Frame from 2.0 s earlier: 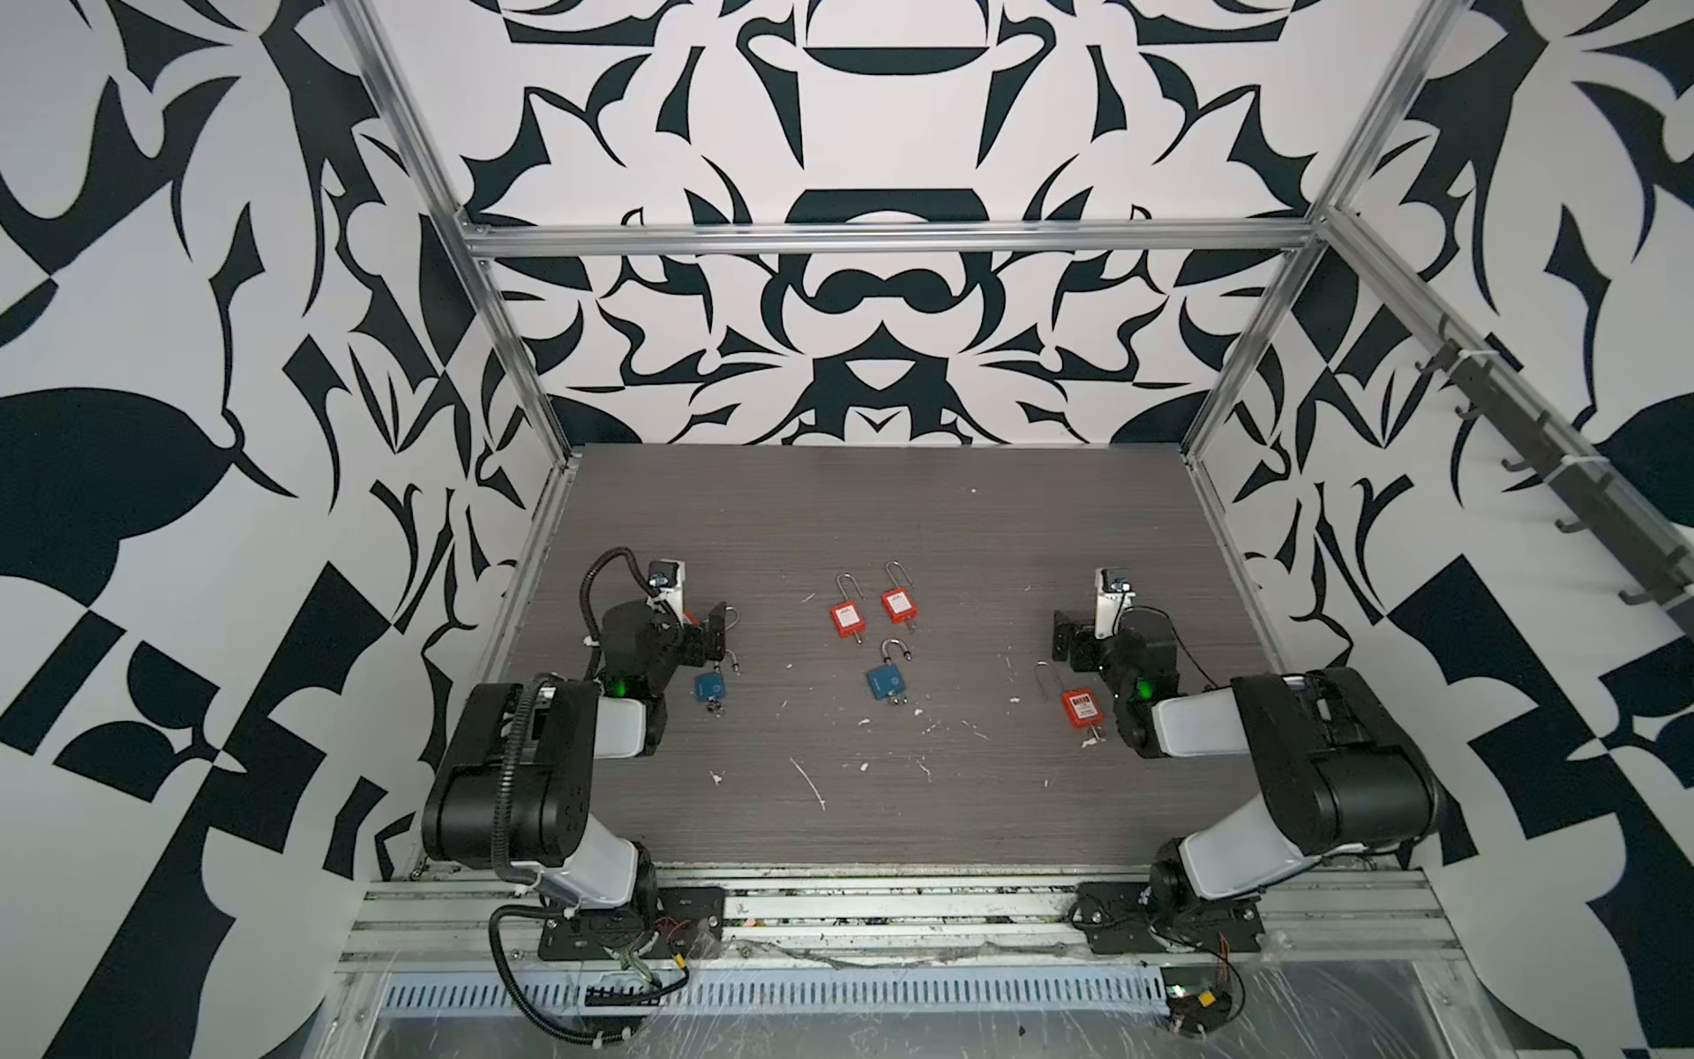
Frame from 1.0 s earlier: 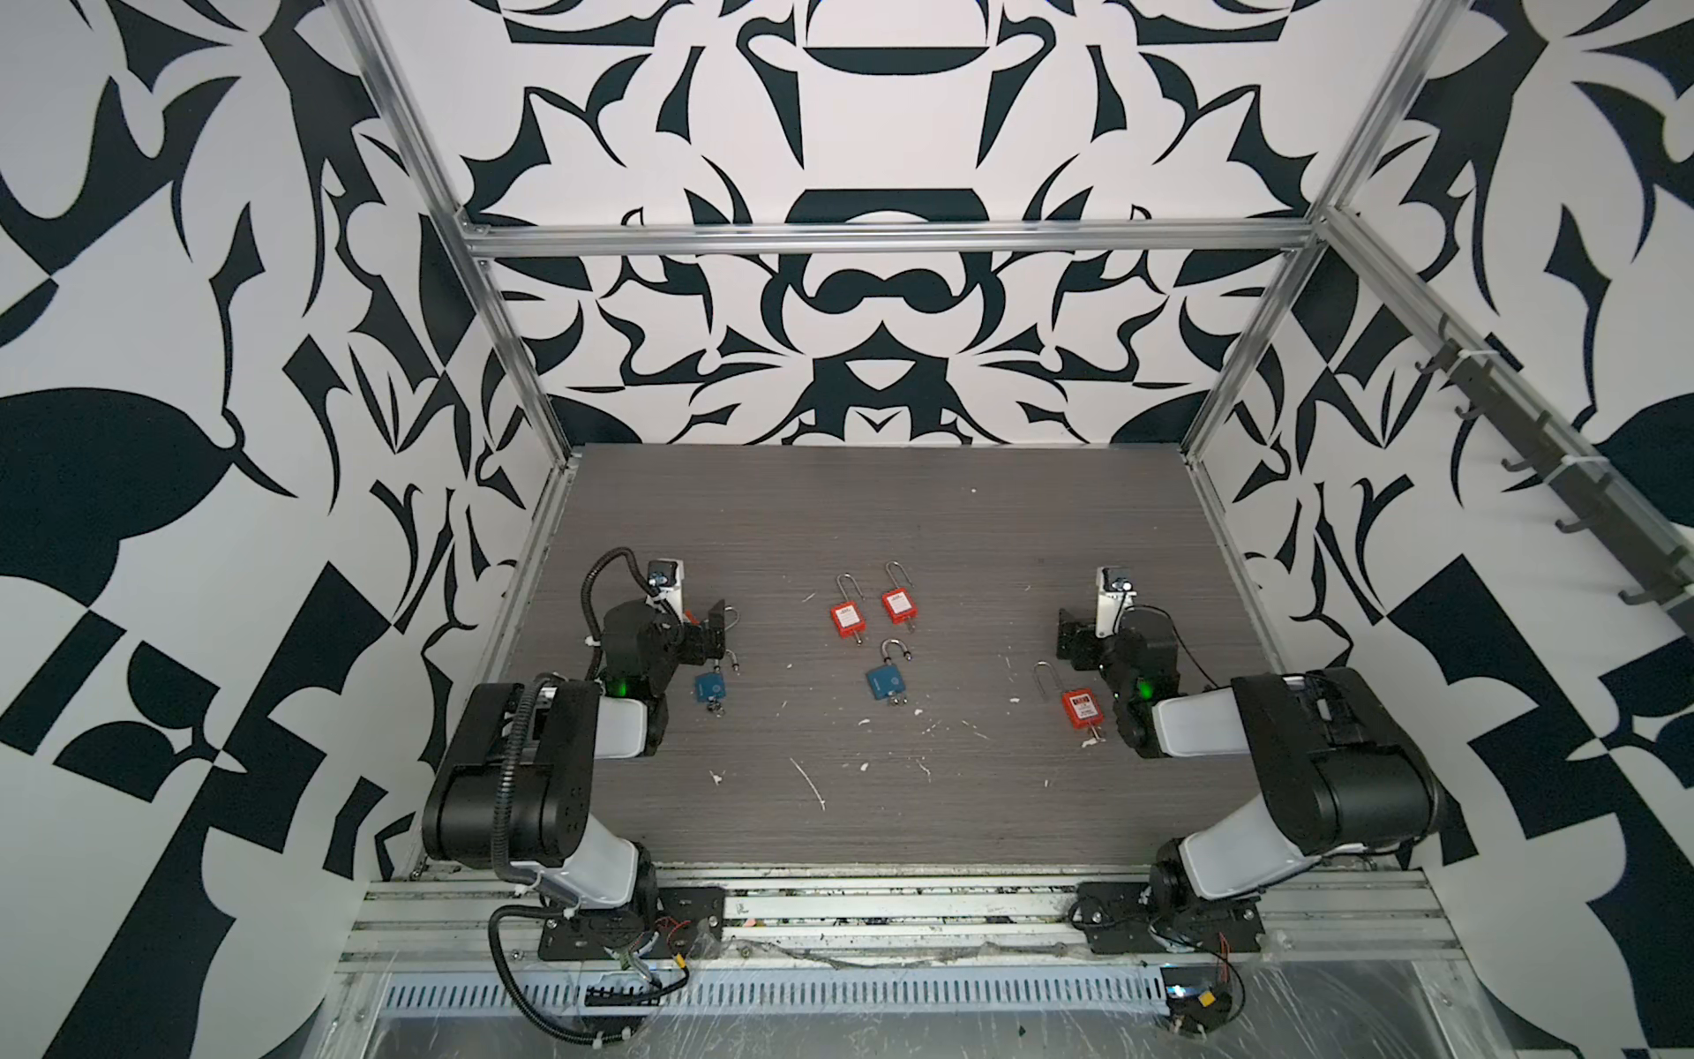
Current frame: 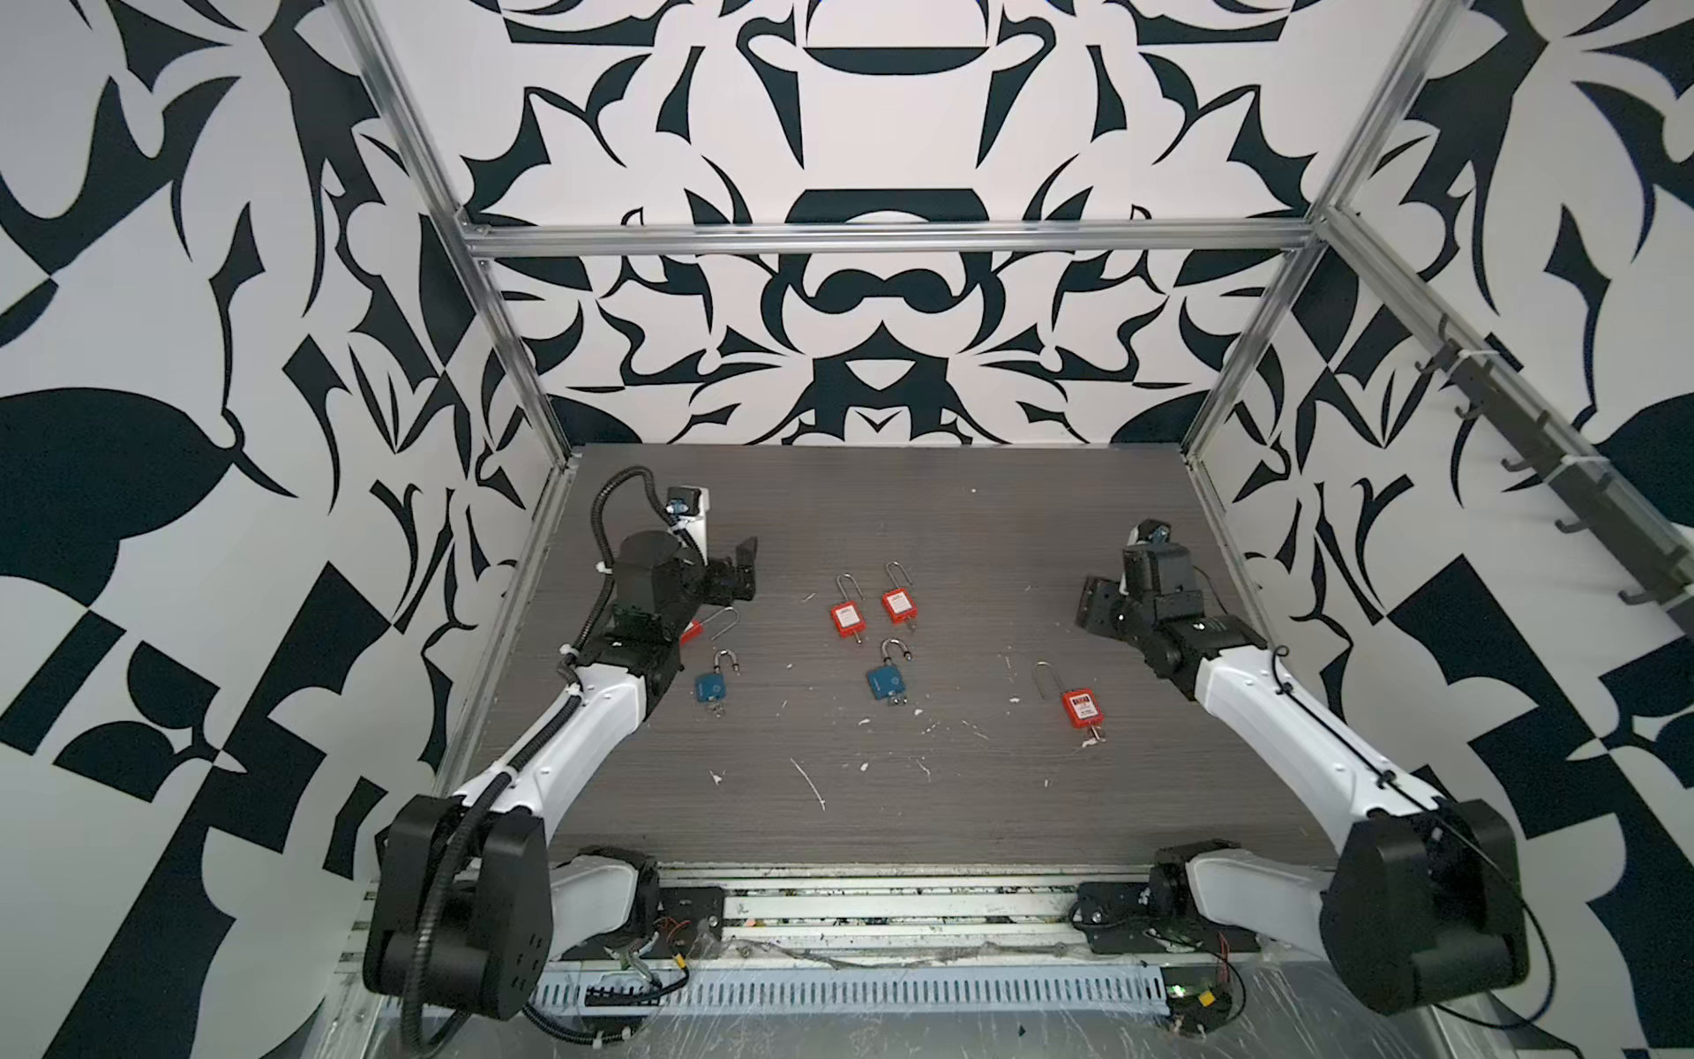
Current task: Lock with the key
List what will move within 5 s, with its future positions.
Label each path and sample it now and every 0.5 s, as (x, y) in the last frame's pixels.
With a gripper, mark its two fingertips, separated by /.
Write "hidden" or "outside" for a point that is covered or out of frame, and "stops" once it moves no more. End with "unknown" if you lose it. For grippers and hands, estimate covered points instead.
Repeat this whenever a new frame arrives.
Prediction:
red padlock: (1077, 704) (1077, 704) (1077, 704) (1077, 704) (1076, 704) (1075, 704) (1068, 704) (1001, 662) (948, 657) (940, 670) (940, 680)
robot's left gripper: (689, 534)/(755, 541) (800, 580)/(861, 603) (813, 589)/(873, 613) (817, 589)/(877, 614) (816, 590)/(876, 614) (816, 591)/(877, 616) (817, 587)/(878, 613) (877, 575)/(909, 621) (902, 620)/(908, 658) (903, 626)/(904, 662) (897, 643)/(896, 671)
robot's right gripper: (1086, 595)/(1136, 607) (1057, 682)/(1104, 691) (1056, 704)/(1104, 714) (1059, 701)/(1102, 709) (1056, 701)/(1100, 706) (1058, 702)/(1094, 707) (1060, 706)/(1087, 709) (991, 655)/(1013, 645) (947, 673)/(960, 652) (942, 687)/(953, 664) (941, 698)/(950, 673)

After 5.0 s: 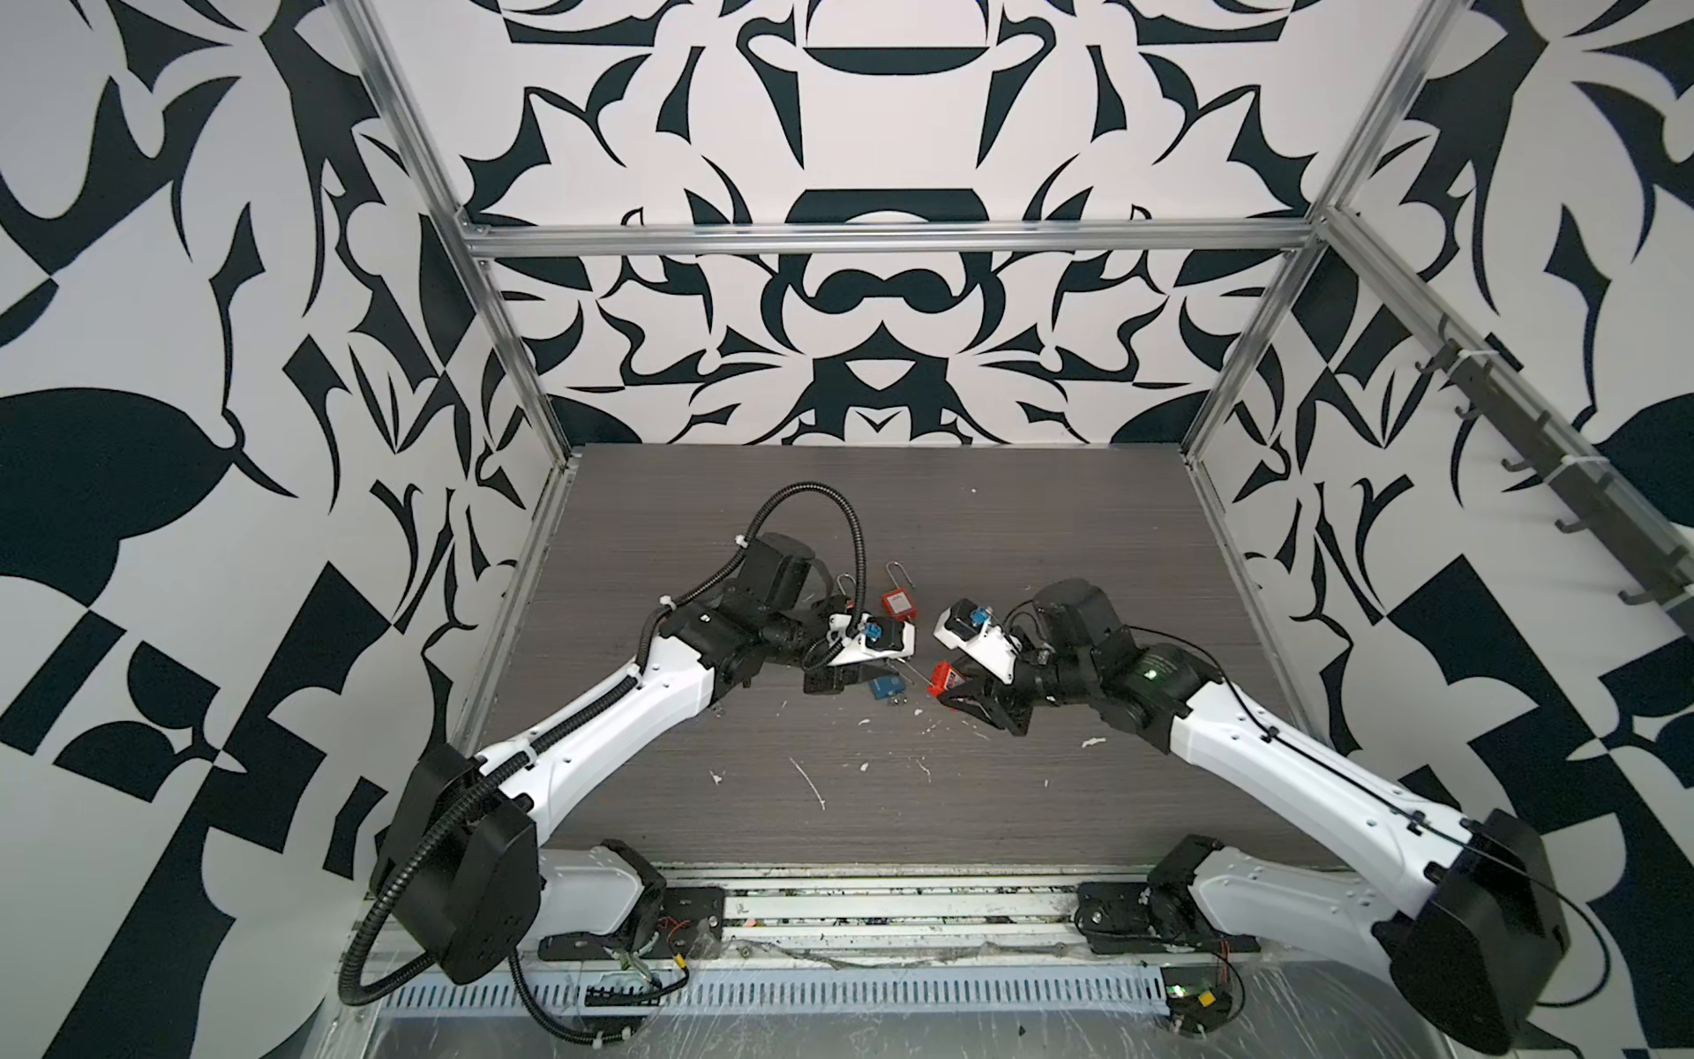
red padlock: (940, 680) (938, 680) (938, 679) (939, 676) (948, 671) (966, 680) (977, 686) (979, 686) stops
robot's left gripper: (897, 643)/(896, 671) (898, 654)/(897, 669) (899, 666)/(898, 670) (902, 662)/(902, 665) (907, 660)/(907, 663) (921, 670)/(921, 673) (934, 676)/(934, 679) (941, 681)/(941, 684) (950, 681)/(950, 684) stops
robot's right gripper: (941, 698)/(950, 673) (941, 698)/(949, 672) (941, 697)/(949, 670) (943, 707)/(959, 638) (982, 705)/(994, 642) (989, 701)/(995, 652) (980, 701)/(980, 677) (984, 699)/(983, 683) (988, 696)/(987, 680) (988, 701)/(987, 685) (982, 692)/(981, 652)

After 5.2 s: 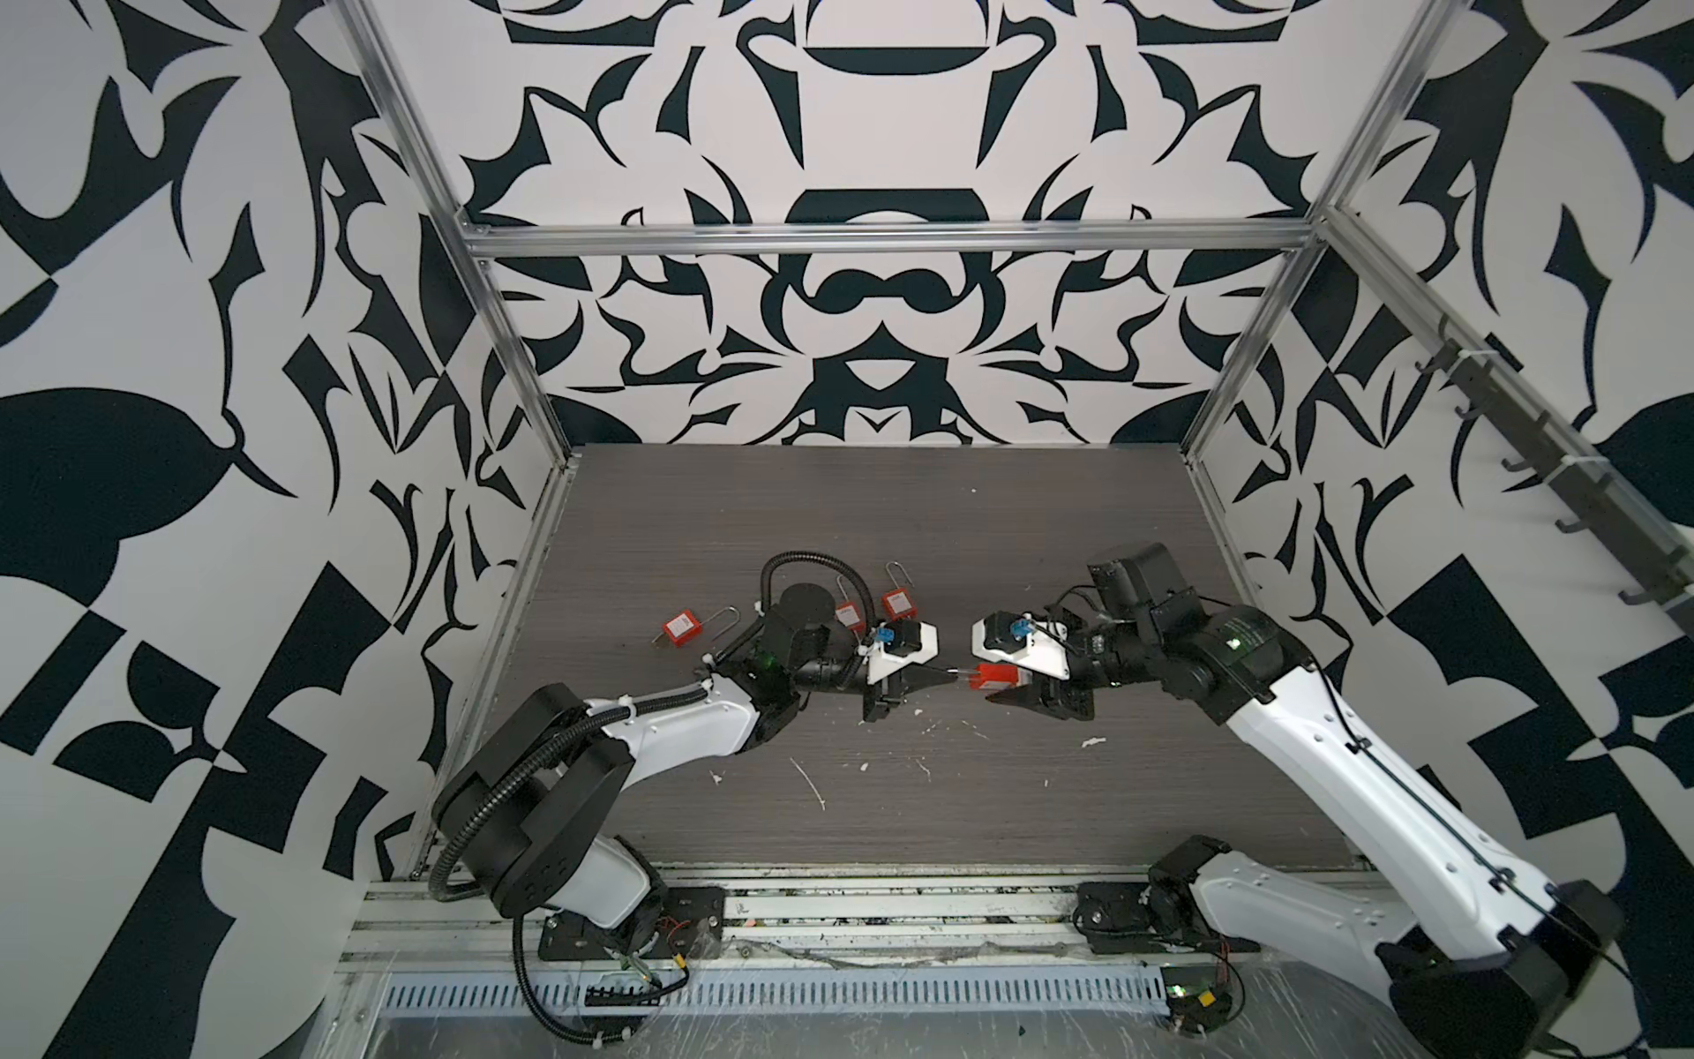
robot's right gripper: (989, 697)/(989, 652) (1030, 694)/(1035, 653) (1032, 698)/(1038, 662) (1025, 705)/(1029, 675) (1033, 698)/(1038, 661) (1033, 710)/(1034, 679) (1031, 696)/(1031, 683) stops

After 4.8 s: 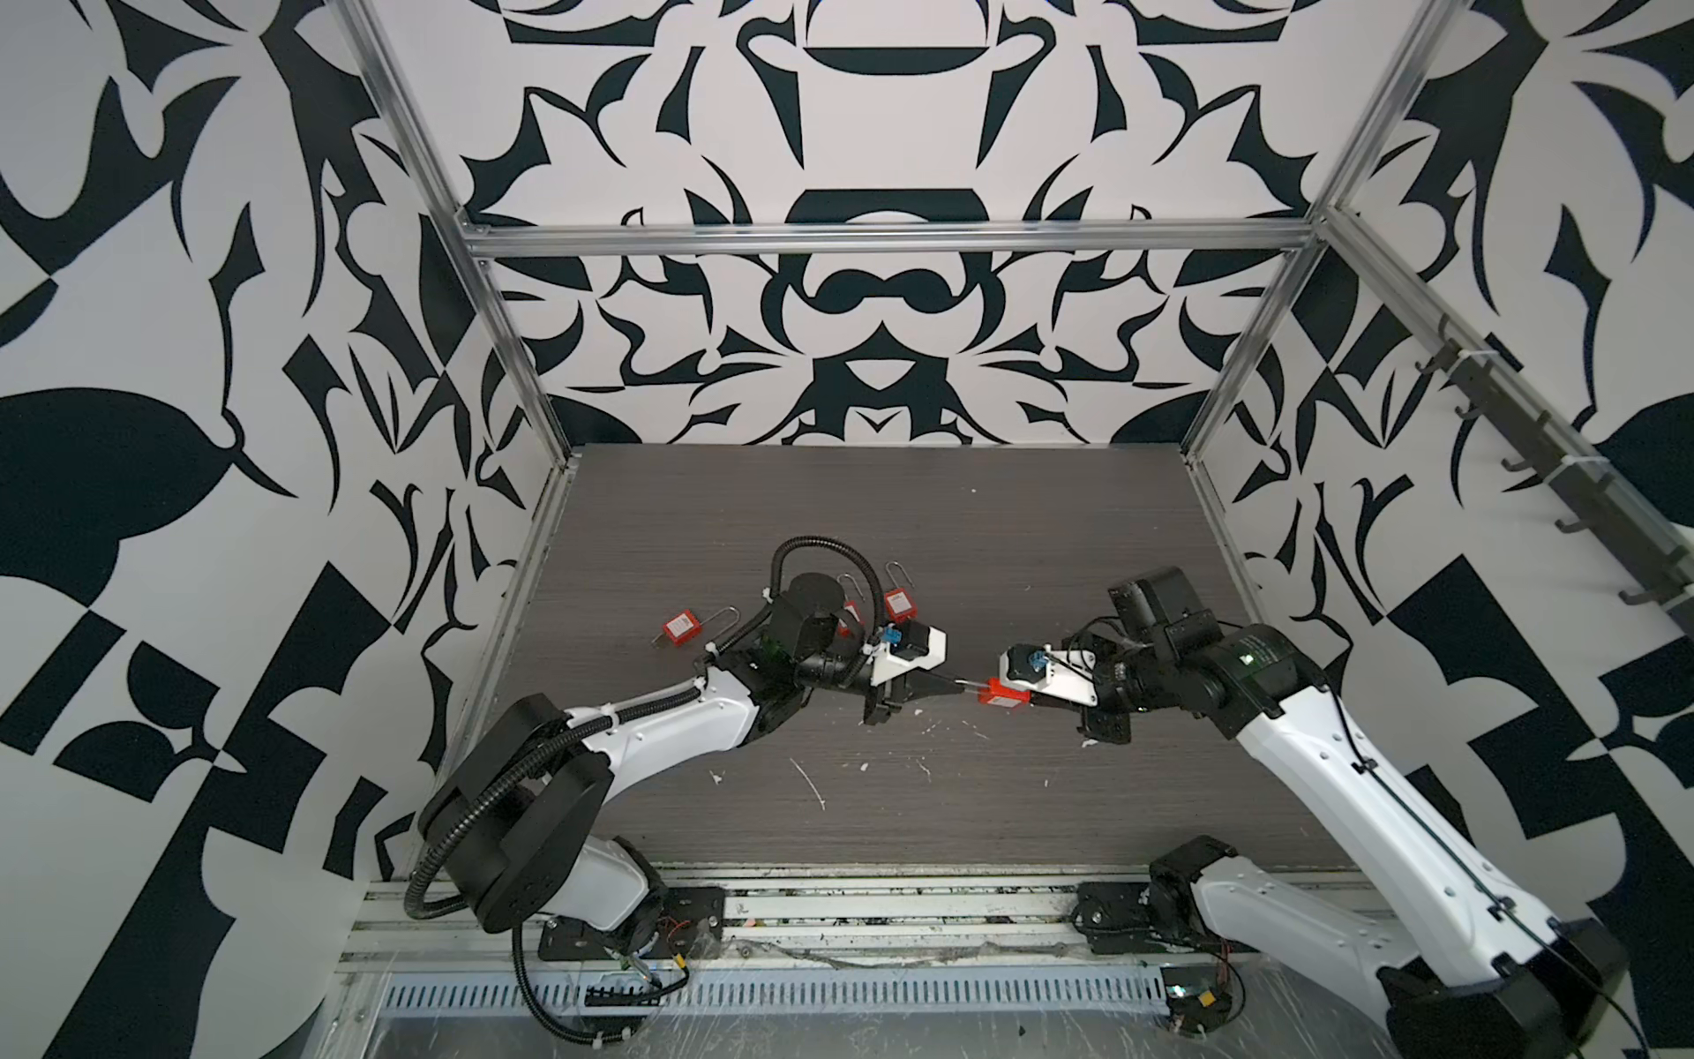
red padlock: (998, 691) (985, 688) (966, 691) (979, 656) (989, 657) (985, 675) (987, 699) (998, 707) (1008, 701) (1018, 696) (1022, 694)
robot's left gripper: (962, 682)/(962, 685) (947, 678)/(946, 681) (928, 682)/(928, 685) (950, 645)/(950, 647) (968, 641)/(969, 642) (971, 654)/(971, 655) (973, 676)/(974, 677) (983, 678)/(984, 681) (995, 678)/(997, 681) (1003, 646)/(1009, 661) (957, 568)/(971, 589)
robot's right gripper: (1034, 699)/(1034, 697) (1023, 693)/(1023, 691) (1042, 695)/(1042, 694) (1073, 662)/(1073, 661) (1077, 671)/(1078, 670) (1070, 688)/(1071, 687) (1066, 697)/(1067, 696) (1062, 699)/(1063, 698) (1066, 688)/(1067, 687) (1069, 671)/(1070, 670) (1064, 657)/(1065, 656)

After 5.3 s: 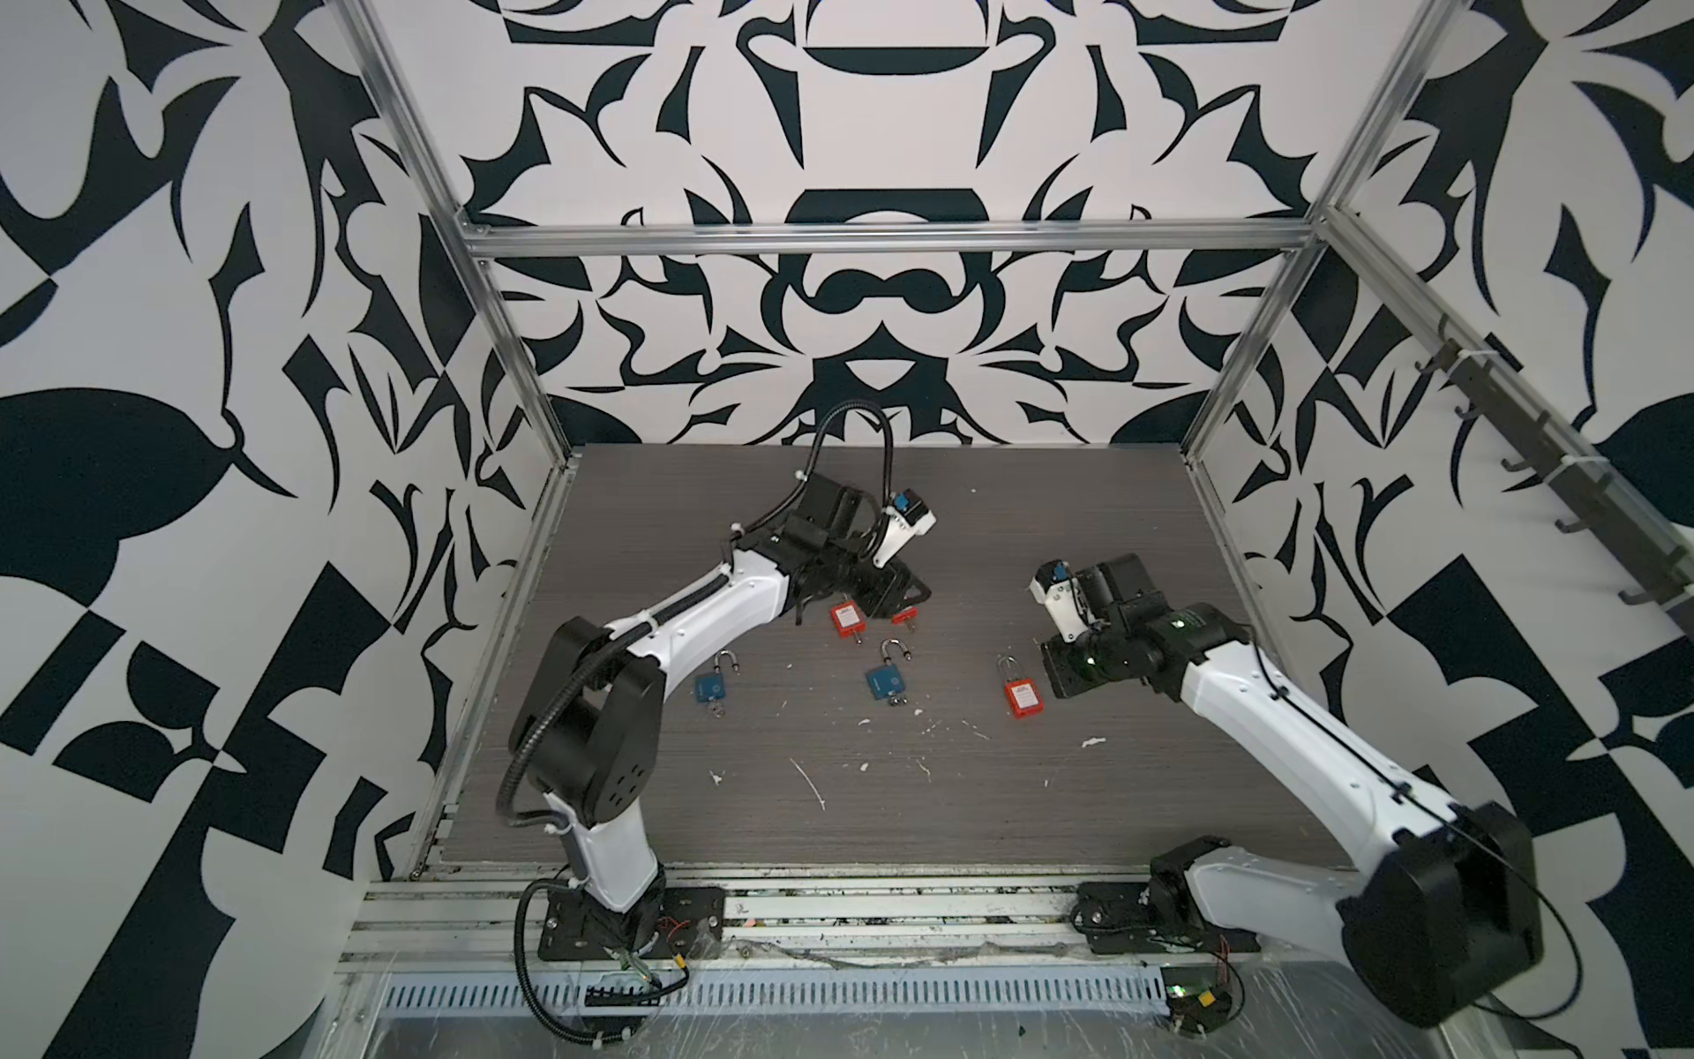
robot's left gripper: (912, 576)/(930, 595) (889, 619)/(907, 639) (893, 615)/(911, 635) (893, 615)/(912, 635) (893, 615)/(912, 635) (892, 614)/(912, 634) (854, 603)/(879, 621) (800, 588)/(830, 599) (802, 594)/(831, 606) (807, 599)/(835, 614) (857, 607)/(872, 637)
robot's right gripper: (1050, 663)/(1051, 663) (1052, 683)/(1053, 683) (1043, 692)/(1044, 692) (1049, 696)/(1050, 696) (1047, 691)/(1062, 690) (1057, 675)/(1076, 673) (971, 656)/(997, 647) (893, 617)/(926, 605) (884, 613)/(913, 603) (891, 612)/(912, 602) (923, 636)/(934, 612)

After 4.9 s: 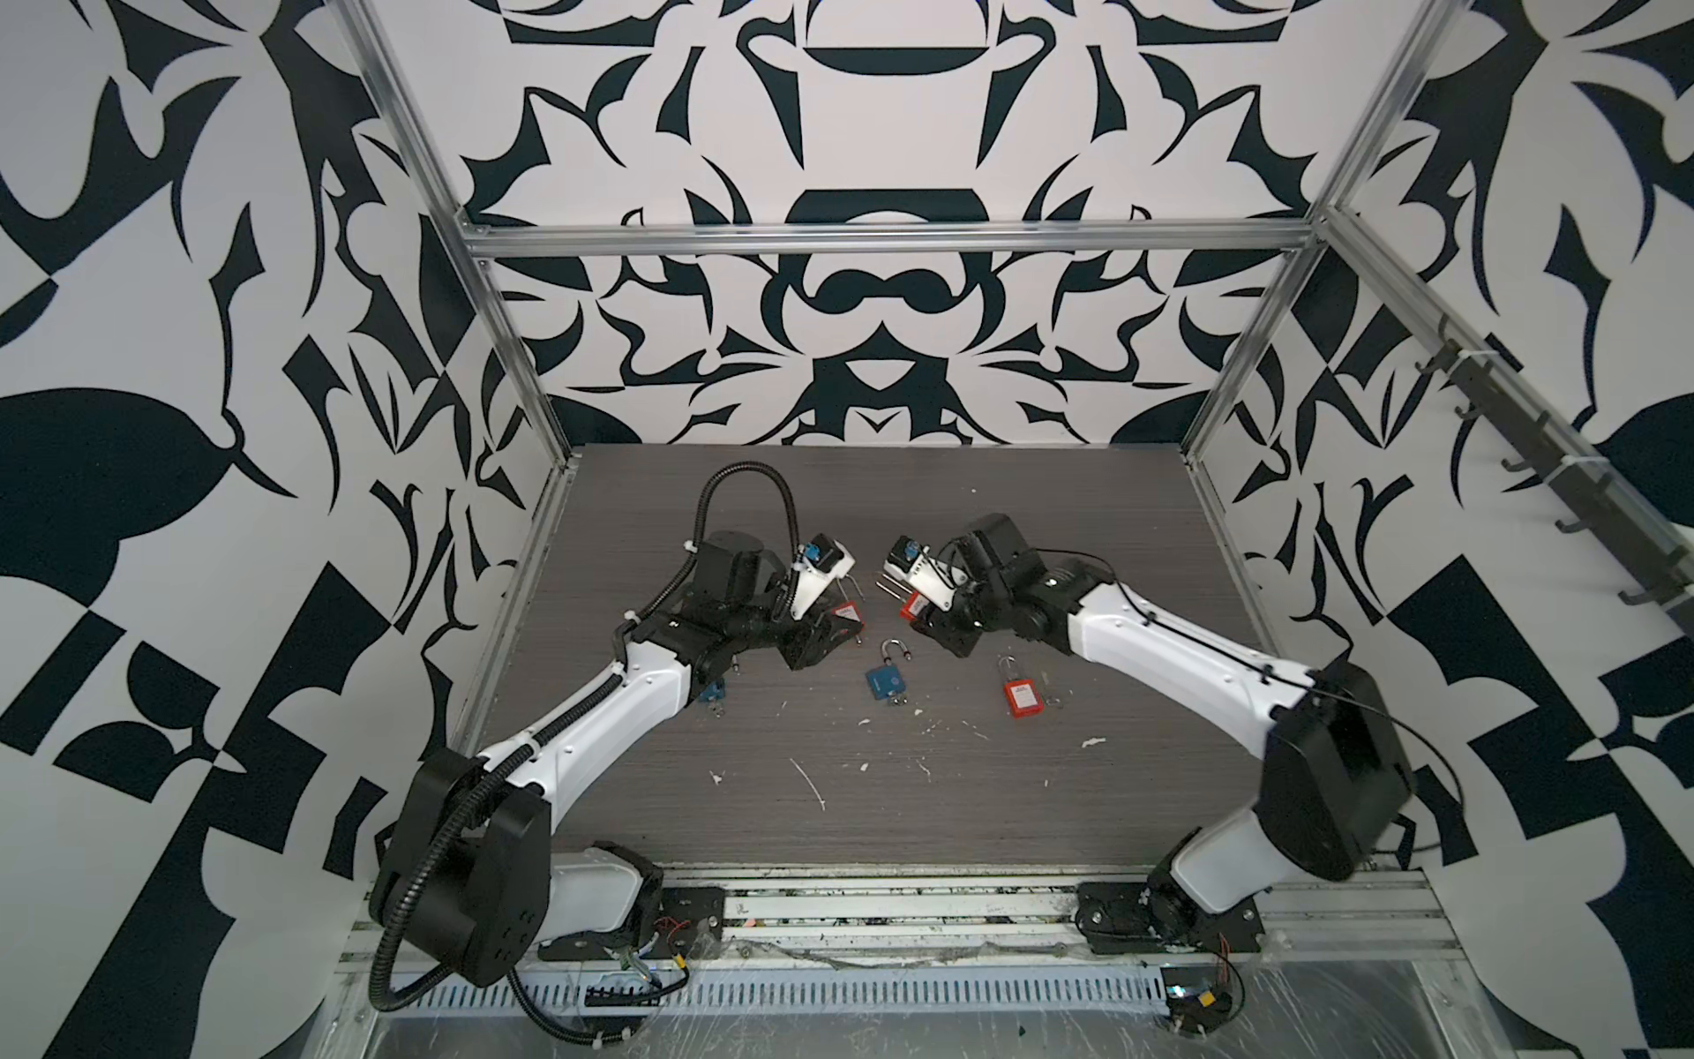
red padlock: (908, 604) (933, 645) (946, 660) (955, 666) (964, 671) (979, 680) (993, 688) (995, 690) (992, 684) stops
robot's left gripper: (843, 602)/(861, 628) (890, 619)/(896, 648) (903, 639)/(906, 651) (912, 651)/(913, 652) (928, 660)/(928, 662) (940, 676)/(940, 677) (956, 685)/(956, 687) (965, 689)/(965, 691) (964, 685)/(964, 687) stops
robot's right gripper: (915, 624)/(928, 602) (943, 663)/(950, 634) (952, 675)/(956, 645) (957, 684)/(963, 633) (979, 695)/(981, 649) (985, 693)/(986, 670) (997, 702)/(997, 685) (994, 705)/(993, 688) (987, 701)/(987, 682) (999, 693)/(1003, 647) (1006, 690)/(1009, 652)

